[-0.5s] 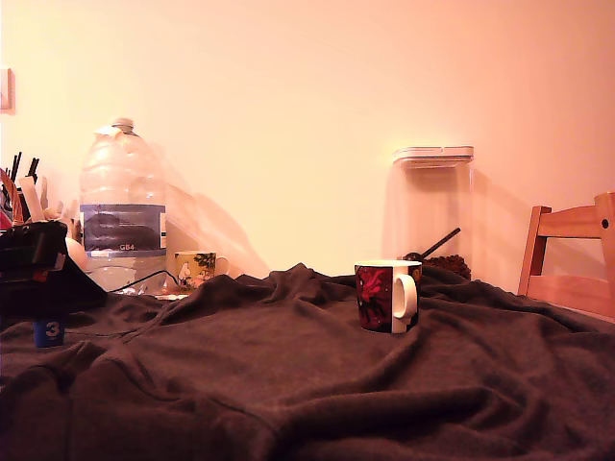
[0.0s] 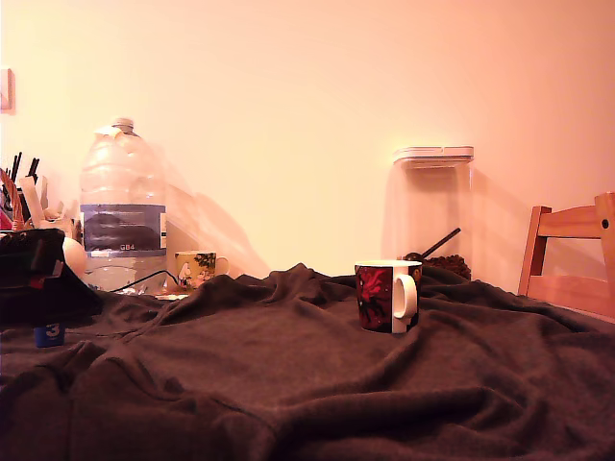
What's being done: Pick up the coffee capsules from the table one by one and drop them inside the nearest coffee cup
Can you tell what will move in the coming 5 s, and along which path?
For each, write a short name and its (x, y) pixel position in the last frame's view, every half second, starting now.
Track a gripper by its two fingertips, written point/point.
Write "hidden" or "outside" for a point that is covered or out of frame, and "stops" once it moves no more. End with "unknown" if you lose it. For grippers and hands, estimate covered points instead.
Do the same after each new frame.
blue coffee capsule: (49, 326) (49, 326) (49, 326) (49, 326) (49, 326) (49, 326) hidden hidden hidden (104, 291) (137, 250)
gripper: (41, 304)/(99, 298) (3, 291)/(66, 286) outside/(21, 283) outside/(20, 289) outside/(50, 320) (18, 313)/(72, 310) (29, 343)/(81, 340) (37, 340)/(77, 338) (51, 340)/(70, 338) (87, 333)/(103, 332) (144, 264)/(158, 263)

